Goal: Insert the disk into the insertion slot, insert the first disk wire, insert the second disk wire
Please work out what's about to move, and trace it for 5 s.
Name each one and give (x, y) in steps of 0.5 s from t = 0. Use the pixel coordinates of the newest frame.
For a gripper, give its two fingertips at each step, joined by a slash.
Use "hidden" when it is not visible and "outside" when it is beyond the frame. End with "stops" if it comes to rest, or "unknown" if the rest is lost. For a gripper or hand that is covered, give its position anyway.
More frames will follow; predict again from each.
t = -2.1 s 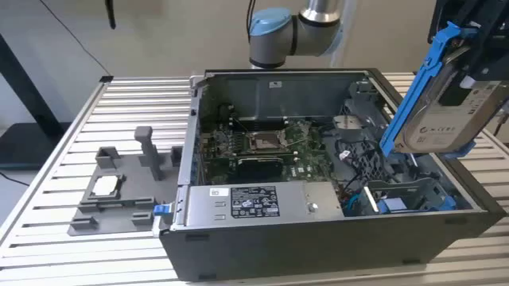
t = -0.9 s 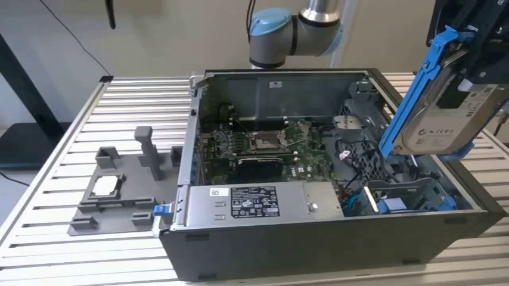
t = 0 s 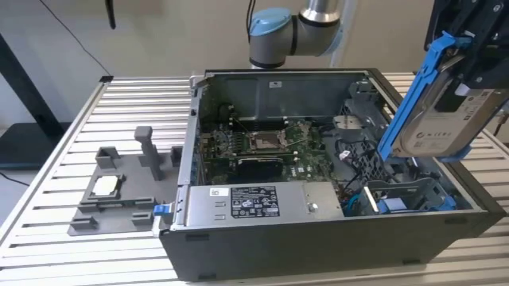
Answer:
hard disk in blue caddy: (449, 104) (447, 107) (446, 109) (445, 112) (442, 116) (440, 121) (438, 124) (437, 127) (436, 130) (434, 133) (434, 136)
gripper: (432, 98)/(444, 109) (431, 99)/(443, 111) (430, 102)/(441, 113) (428, 104)/(439, 116) (425, 108)/(436, 120) (423, 112)/(434, 124) (421, 116)/(431, 128) (419, 118)/(430, 130) (418, 121)/(428, 133) (416, 124)/(426, 136) (417, 126)/(427, 138)

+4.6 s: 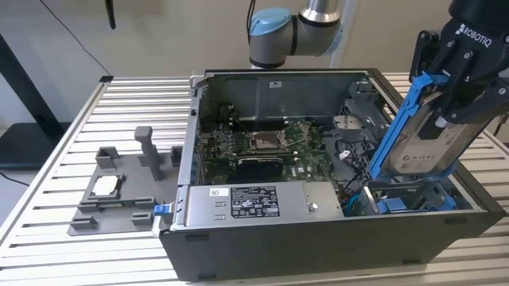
hard disk in blue caddy: (434, 133) (434, 137) (434, 140) (434, 143) (432, 146) (431, 150) (430, 153) (428, 157) (425, 161) (423, 165) (420, 169)
gripper: (416, 124)/(426, 136) (417, 126)/(427, 138) (417, 129)/(427, 141) (416, 133)/(426, 145) (415, 137)/(425, 149) (415, 140)/(425, 152) (413, 144)/(423, 156) (411, 147)/(420, 159) (409, 151)/(418, 163) (406, 155)/(414, 168) (403, 160)/(411, 172)

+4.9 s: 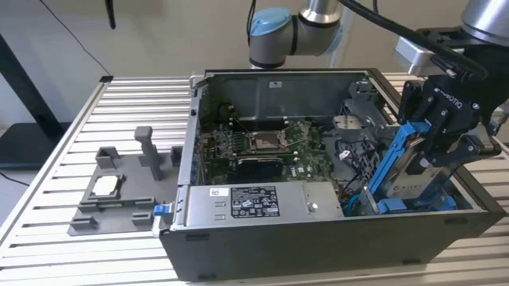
hard disk in blue caddy: (421, 168) (418, 173) (414, 179) (411, 185) (395, 212) stops
gripper: (403, 159)/(412, 171) (401, 162)/(409, 175) (401, 163)/(409, 175) (400, 161)/(411, 176) (399, 158)/(413, 178) (401, 154)/(416, 174) (405, 148)/(420, 168) (406, 147)/(421, 167) (408, 146)/(423, 166) (416, 145)/(432, 164) (417, 144)/(432, 163)

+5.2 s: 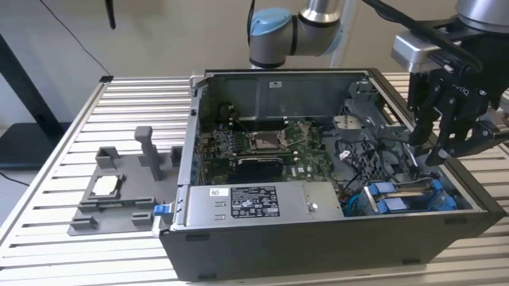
gripper: (415, 144)/(431, 163) (416, 145)/(432, 164) (418, 145)/(435, 164) (417, 144)/(433, 162) (416, 142)/(432, 160) (415, 142)/(432, 160) (416, 143)/(431, 160) (420, 149)/(426, 155) stops

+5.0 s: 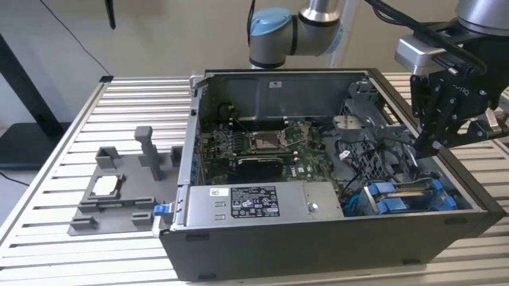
gripper: (421, 150)/(425, 154) (420, 150)/(424, 155) (415, 152)/(419, 157) (414, 155)/(418, 160) (413, 158)/(417, 163) (412, 161)/(416, 166) (412, 163)/(416, 168) (413, 164)/(416, 169) (414, 166)/(417, 171) (416, 167)/(419, 172) (418, 167)/(421, 172)

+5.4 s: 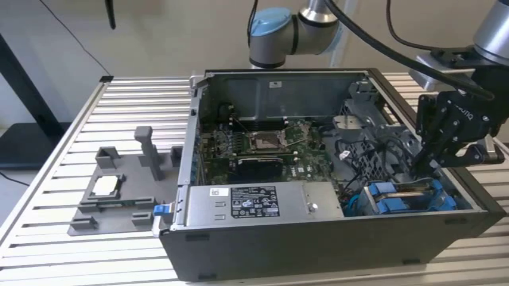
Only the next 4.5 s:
gripper: (418, 167)/(421, 172) (419, 169)/(422, 174) (419, 173)/(423, 178) (419, 175)/(422, 180) stops

